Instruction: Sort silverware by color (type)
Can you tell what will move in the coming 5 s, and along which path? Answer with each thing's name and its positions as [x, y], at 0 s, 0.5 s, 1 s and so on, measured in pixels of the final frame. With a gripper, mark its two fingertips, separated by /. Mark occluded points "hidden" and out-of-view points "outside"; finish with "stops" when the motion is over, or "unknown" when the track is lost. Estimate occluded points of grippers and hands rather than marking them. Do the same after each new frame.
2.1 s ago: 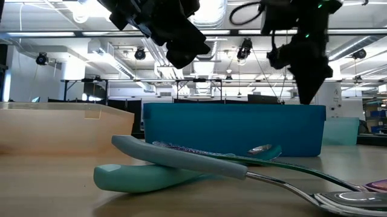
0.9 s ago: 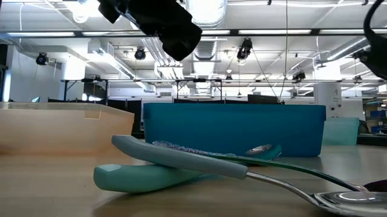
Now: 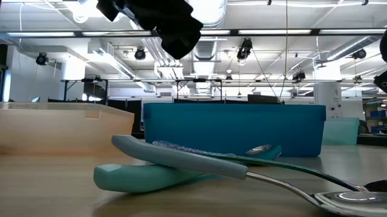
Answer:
teal-handled spoon: hidden [360, 64] [255, 33] [241, 25] [227, 16] [217, 15] [180, 42] [107, 76] hidden hidden hidden
robot's left gripper: [199, 26]/[191, 13] [203, 24]/[195, 11] [226, 4]/outside [232, 6]/outside outside outside [200, 47]/[199, 45] [106, 93]/[105, 92] [73, 117]/[71, 117] [90, 101]/[88, 99] [113, 83]/[111, 80]
robot's right gripper: outside [353, 67]/[354, 68] [241, 7]/[241, 8] outside outside outside outside/[248, 7] [297, 47]/[299, 55] outside outside outside

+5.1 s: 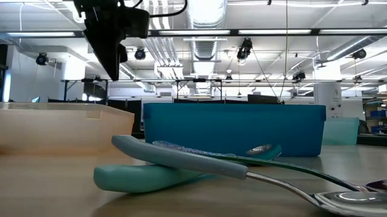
gray-handled spoon: hidden hidden hidden hidden [317, 51] [259, 28] [244, 27] [239, 29] [227, 49] [215, 77] hidden
robot's left gripper: [115, 80]/[113, 77] [120, 75]/[119, 71] [148, 68]/[147, 63] [180, 77]/[179, 73] [226, 49]/[225, 46] [244, 36]/[244, 33] [243, 40]/[243, 32] [247, 30]/[247, 25] [242, 39]/[242, 38] [217, 93]/[218, 92] [218, 107]/[220, 102]
robot's right gripper: outside outside outside outside [302, 40]/[302, 40] [249, 9]/[249, 10] [238, 14]/[238, 14] [232, 16]/[232, 16] [235, 22]/[235, 23] [262, 35]/[262, 43] [291, 41]/[291, 52]

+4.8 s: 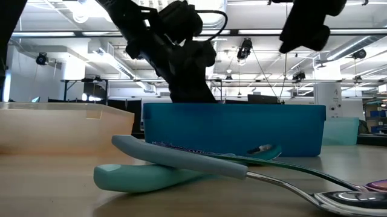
iridescent metal spoon: [289, 167] [289, 167] [289, 167] [289, 167] [289, 167] [289, 167] [300, 165] [305, 145] [295, 88] [277, 37] [276, 62]
teal-handled spoon: [185, 170] [185, 170] [185, 170] [185, 170] [185, 170] [185, 170] [185, 170] [179, 171] [175, 172] stops
robot's left gripper: [217, 112]/[218, 110] [220, 92]/[220, 85] [187, 70]/[184, 60] [137, 26]/[126, 10] outside outside outside outside outside outside [149, 7]/outside
robot's right gripper: [283, 40]/[283, 50] [295, 54]/[294, 65] [284, 57]/[284, 73] [270, 97]/[273, 113] [246, 144]/[254, 153] [260, 165]/[267, 170] [288, 177]/[291, 179] [309, 184]/[309, 184] [273, 86]/[273, 87] [248, 45]/[248, 45] [270, 73]/[271, 73]

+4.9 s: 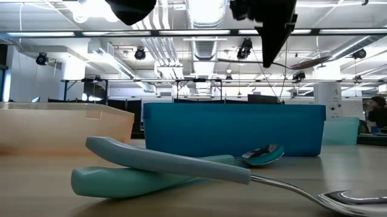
robot's left gripper: [149, 7]/outside [152, 11]/outside [152, 22]/[145, 10] [153, 31]/[149, 20] [158, 37]/[155, 26] [166, 32]/[164, 22] [170, 30]/[168, 17] [159, 25]/[155, 11] [140, 21]/[134, 4] [127, 12]/outside outside
robot's right gripper: [267, 70]/[268, 70] [285, 91]/[285, 91] [305, 113]/[305, 113] [296, 114]/[297, 111] [282, 106]/[284, 104] [261, 87]/[262, 87] [246, 58]/[245, 62] [252, 55]/[250, 61] [255, 50]/[244, 58] [247, 109]/[235, 112] [232, 157]/[216, 156]

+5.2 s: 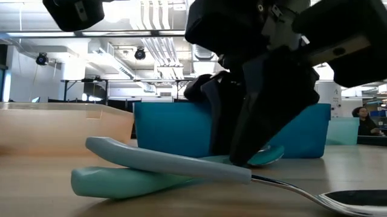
teal-handled spoon: [175, 172] [180, 171] [200, 151] [208, 90] [216, 41] [224, 38] [232, 41] [242, 46] [238, 42] [226, 31] [222, 36]
gray-handled spoon: [253, 178] [255, 179] [262, 170] [290, 191] [311, 208] stops
robot's left gripper: outside outside outside outside [151, 17]/[153, 6] outside [207, 16]/[208, 4] [197, 42]/[199, 40] [199, 44]/[202, 40] [200, 42]/[201, 41] [198, 44]/[199, 42]
robot's right gripper: [234, 174]/[216, 172] [231, 175]/[221, 174] [238, 149]/[234, 149] [220, 98]/[219, 98] [220, 33]/[219, 33] [228, 45]/[227, 45] [237, 46]/[236, 46] [246, 50]/[245, 50] [239, 44]/[238, 44] [229, 34]/[228, 34] [236, 36]/[234, 36]

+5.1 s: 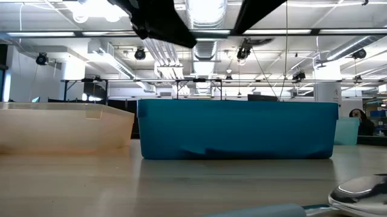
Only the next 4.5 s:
teal-handled spoon: [221, 37] [139, 66] [70, 79] [29, 86] hidden hidden hidden hidden hidden hidden
robot's left gripper: [194, 46]/[195, 45] [134, 70]/[135, 71] [38, 57]/[38, 57] [17, 86]/[19, 89] [47, 72]/[43, 62] [11, 50]/outside outside outside outside outside
robot's right gripper: [239, 34]/[237, 34] [258, 36]/[256, 37] [265, 41]/[264, 41] [264, 38]/[262, 40] [262, 42]/[258, 47] [289, 44]/[279, 51] [325, 16]/[307, 30] [323, 13]/[305, 28] stops

